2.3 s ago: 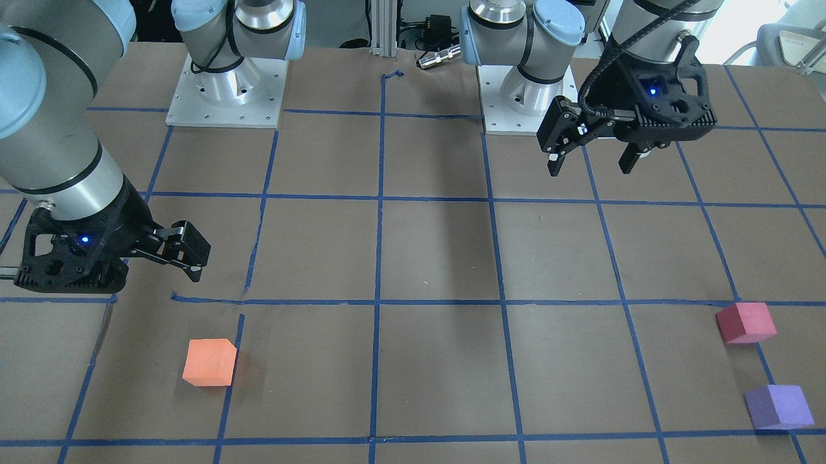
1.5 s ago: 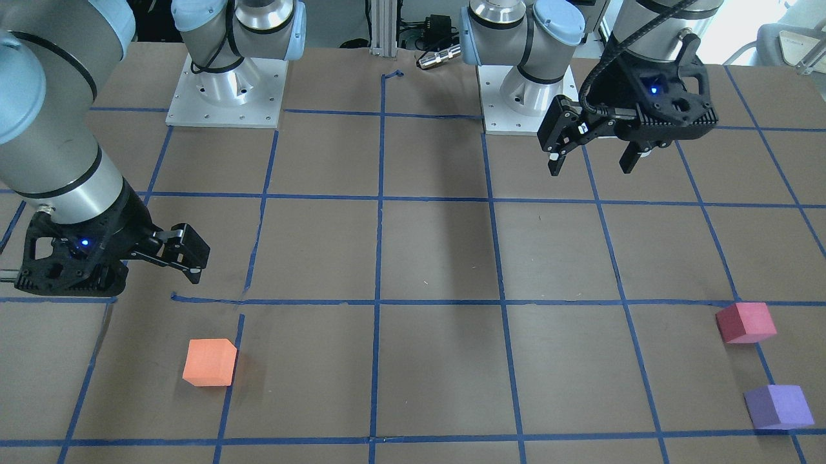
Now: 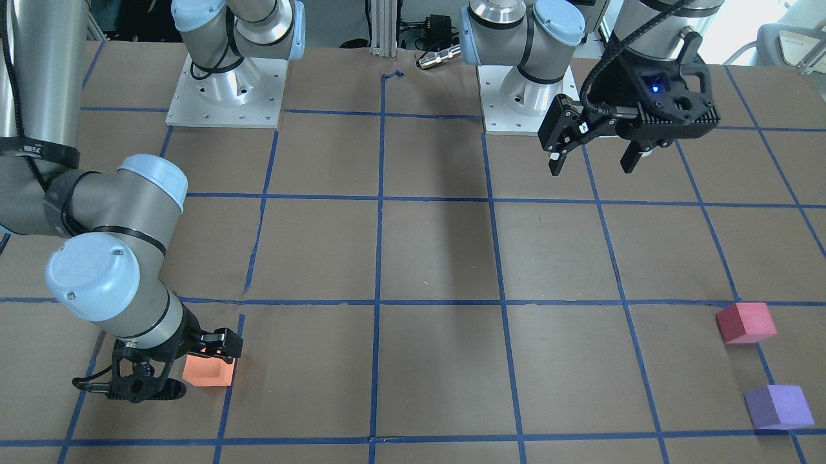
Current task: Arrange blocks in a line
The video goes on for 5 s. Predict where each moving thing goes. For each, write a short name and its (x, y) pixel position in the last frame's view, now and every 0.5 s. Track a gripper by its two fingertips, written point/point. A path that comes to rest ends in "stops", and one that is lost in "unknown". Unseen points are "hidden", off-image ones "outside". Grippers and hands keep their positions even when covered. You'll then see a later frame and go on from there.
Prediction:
orange block: (209, 362) (209, 362) (261, 360) (318, 357) (357, 353) (372, 347) (387, 340) (396, 336) stops
robot's left gripper: (620, 169)/(555, 172) (621, 170)/(555, 172) (621, 170)/(556, 172) (621, 170)/(556, 173) (621, 170)/(555, 173) (620, 171)/(554, 173) (618, 172)/(553, 174) (619, 175)/(553, 176) (618, 179)/(553, 180) (611, 219)/(547, 221) (562, 301)/(503, 304)
robot's right gripper: (231, 358)/(176, 360) (234, 358)/(181, 359) (219, 366)/(187, 366) (302, 359)/(270, 361) (389, 341)/(360, 342) (404, 332)/(376, 333) (405, 329)/(377, 330) (412, 326)/(373, 328) (389, 329)/(336, 332) (278, 341)/(217, 338) (214, 323)/(148, 314)

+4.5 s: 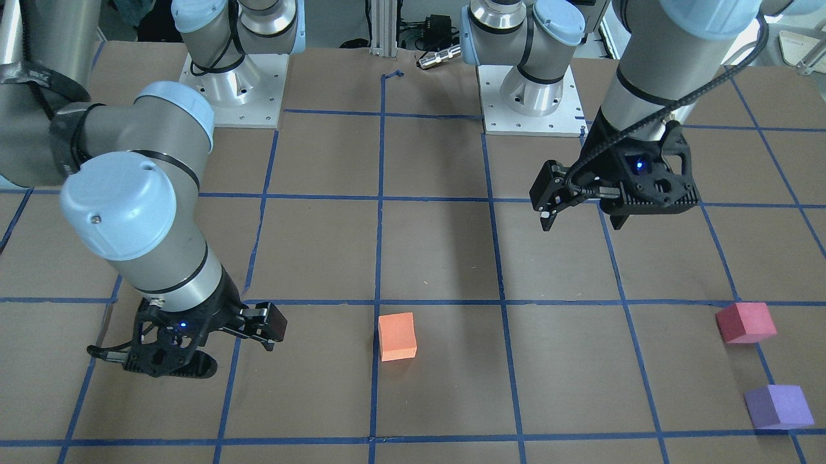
orange block: (396, 336) (396, 336) (396, 336) (396, 336) (404, 337) (411, 338) (446, 342) (578, 354) (734, 351) (766, 349) (797, 347)
robot's left gripper: (610, 223)/(546, 225) (557, 306)/(498, 309) (477, 341)/(422, 348) (436, 345)/(384, 352) (421, 342)/(372, 347) (416, 338)/(377, 342) (446, 345)/(419, 349) (594, 354)/(564, 359) (746, 353)/(713, 356) (810, 349)/(779, 352) (814, 351)/(785, 353)
robot's right gripper: (274, 341)/(212, 338) (211, 318)/(144, 310) (197, 260)/(126, 251) (197, 243)/(128, 232) (199, 232)/(129, 221) stops

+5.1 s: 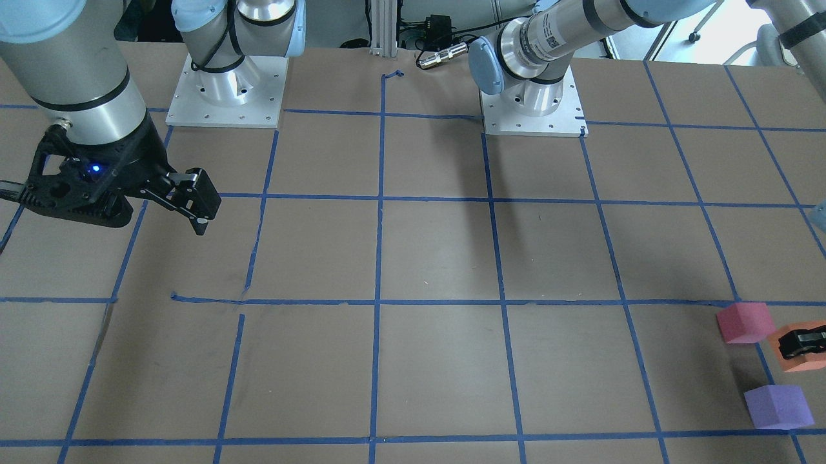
orange block: (803, 347) (793, 354) (784, 357) (774, 357) (763, 357) stops
robot's left gripper: (812, 353)/(784, 356) (801, 361)/(773, 362) (794, 362)/(766, 362) (782, 362)/(755, 362) (769, 362)/(744, 361) (768, 362)/(742, 362) (773, 362)/(748, 362) (769, 366)/(745, 366) (766, 367)/(742, 367) (791, 359)/(746, 359) outside/(777, 331)

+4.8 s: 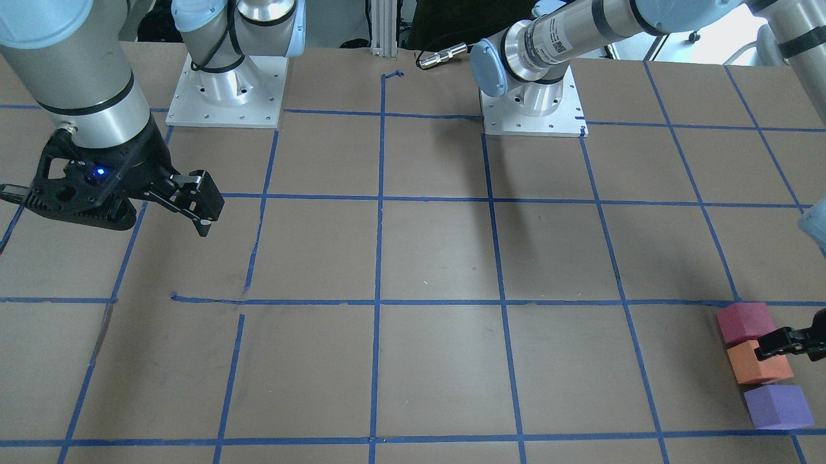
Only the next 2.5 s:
robot's left gripper: (817, 348)/(768, 348) outside/(774, 288) (791, 214)/(739, 219) (720, 208)/(665, 217) (593, 180)/(531, 185) (577, 165)/(515, 167)

